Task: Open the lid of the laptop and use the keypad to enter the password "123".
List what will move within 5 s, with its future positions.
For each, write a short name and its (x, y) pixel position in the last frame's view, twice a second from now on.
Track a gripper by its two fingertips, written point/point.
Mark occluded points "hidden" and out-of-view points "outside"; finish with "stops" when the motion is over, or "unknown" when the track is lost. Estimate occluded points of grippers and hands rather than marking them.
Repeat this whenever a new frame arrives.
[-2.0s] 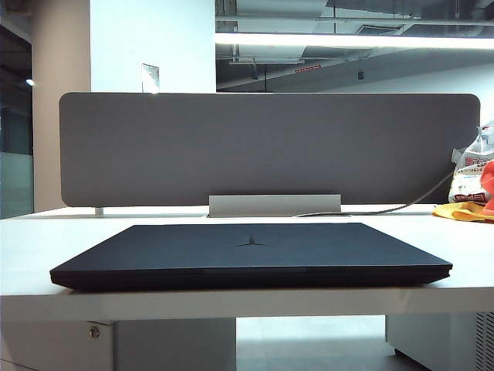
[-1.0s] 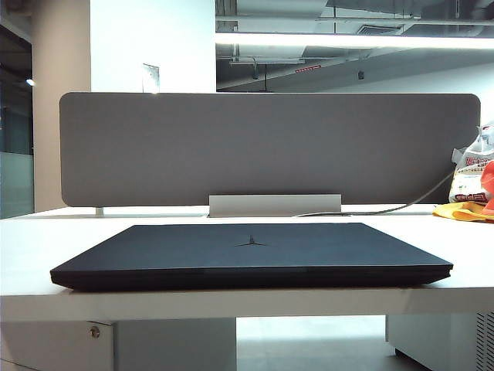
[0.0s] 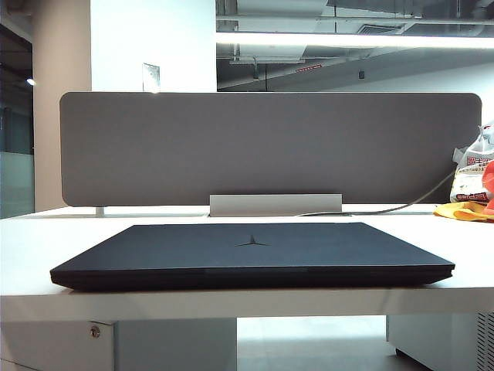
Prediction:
robot's left gripper: outside outside outside (75, 72)/(77, 71) (86, 78)/(88, 77) outside outside outside outside outside outside
robot's right gripper: outside outside (404, 123)/(404, 123) (309, 164)/(337, 191) (257, 175)/(294, 219) (209, 167)/(248, 218) (233, 181)/(269, 228) (231, 228)/(263, 275) (253, 238)/(275, 280) (245, 254)/(250, 267) (215, 218)/(215, 221)

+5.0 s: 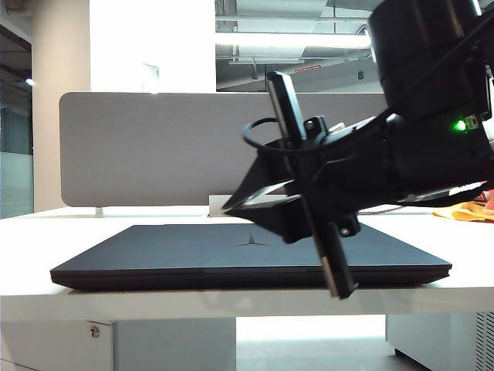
black laptop: (252, 258) (252, 258) (252, 258) (249, 257) (249, 230) (250, 194) (250, 193) (250, 192) (250, 191) (250, 187) (250, 180)
robot's right gripper: (223, 212)/(223, 213) (242, 258)/(252, 282) (254, 259)/(262, 277) (249, 246)/(253, 254) (261, 184)/(261, 185) (252, 97)/(252, 97) (226, 125)/(226, 126) (299, 143)/(300, 143) (306, 137)/(306, 137) (296, 125)/(296, 125) (301, 106)/(301, 106)

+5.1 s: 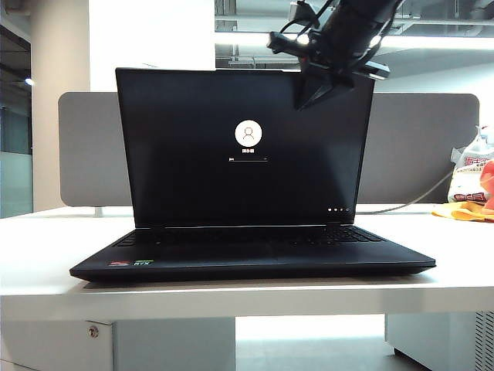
robot's right gripper: (297, 106)/(297, 106) (280, 112)/(280, 112) (286, 105)/(286, 105) (284, 115)/(284, 115) (309, 157)/(309, 157) (335, 220)/(335, 220) (332, 232)/(332, 232) (332, 236)/(332, 236) (347, 238)/(347, 238) (355, 226)/(355, 226) (358, 234)/(358, 234)

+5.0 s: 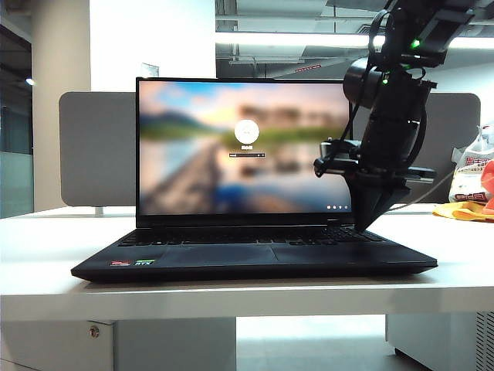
robot's right gripper: (357, 233)/(358, 233) (357, 237)/(357, 237) (355, 90)/(355, 90) (457, 99)/(458, 99) (467, 123)/(467, 123) stops

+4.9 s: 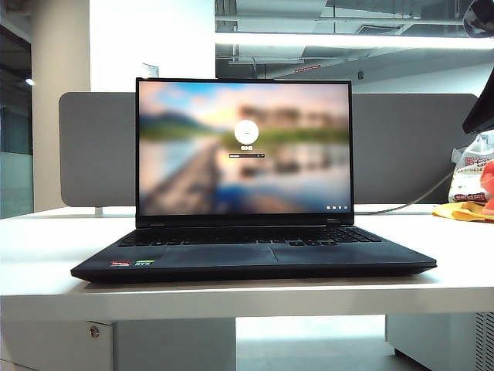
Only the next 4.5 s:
robot's right gripper: (467, 123)/(467, 123) (467, 123)/(467, 123) (477, 119)/(477, 119) outside outside outside outside stops

